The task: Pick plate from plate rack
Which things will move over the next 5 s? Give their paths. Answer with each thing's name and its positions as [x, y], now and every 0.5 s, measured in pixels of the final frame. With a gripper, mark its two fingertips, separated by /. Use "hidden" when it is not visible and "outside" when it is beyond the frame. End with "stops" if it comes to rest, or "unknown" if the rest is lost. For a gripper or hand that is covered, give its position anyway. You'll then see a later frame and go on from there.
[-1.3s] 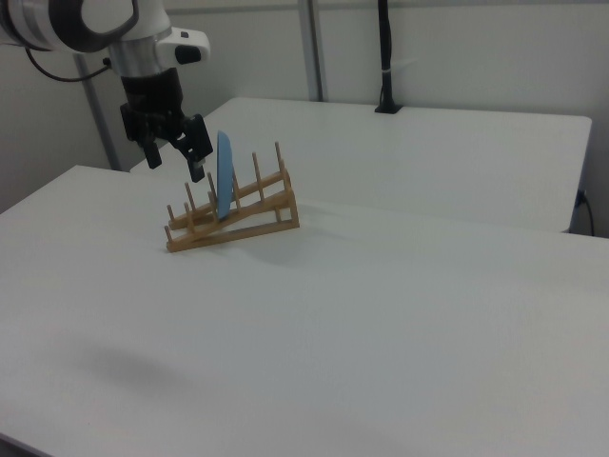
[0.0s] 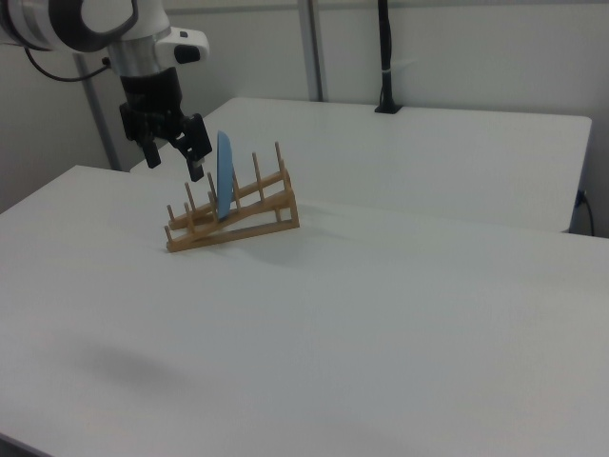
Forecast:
blue plate: [225, 175] [225, 175] [225, 175] [225, 175] [225, 175] [225, 175] [225, 175] [226, 175] [221, 161] [216, 178] [210, 209]
gripper: [198, 179]/[158, 167] [198, 179]/[158, 167] [199, 178]/[156, 168] [217, 171]/[169, 168] [239, 131]/[197, 130] [242, 144]/[209, 145] [240, 152]/[210, 154] [233, 154]/[223, 153] [227, 154]/[224, 154] [221, 123]/[219, 123] [212, 135]/[210, 135]

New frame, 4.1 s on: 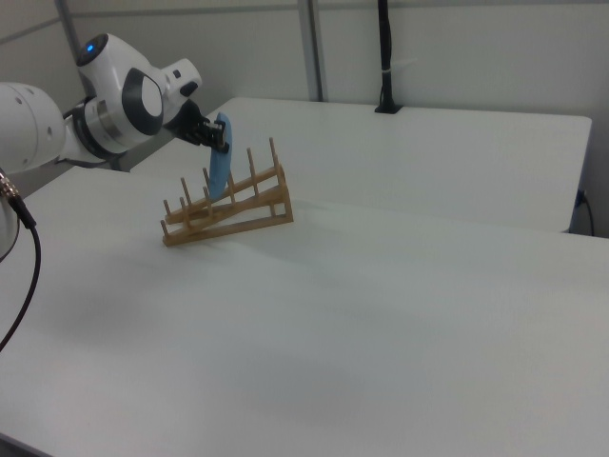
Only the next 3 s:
blue plate: [220, 156] [214, 187] [208, 218] [202, 250] [221, 291] [241, 332] [241, 332]
gripper: [227, 149]/[224, 149] [218, 122]/[216, 121] [220, 148]/[217, 148] [258, 238]/[255, 238] [285, 310]/[282, 310] [293, 331]/[290, 331] [320, 309]/[286, 302]

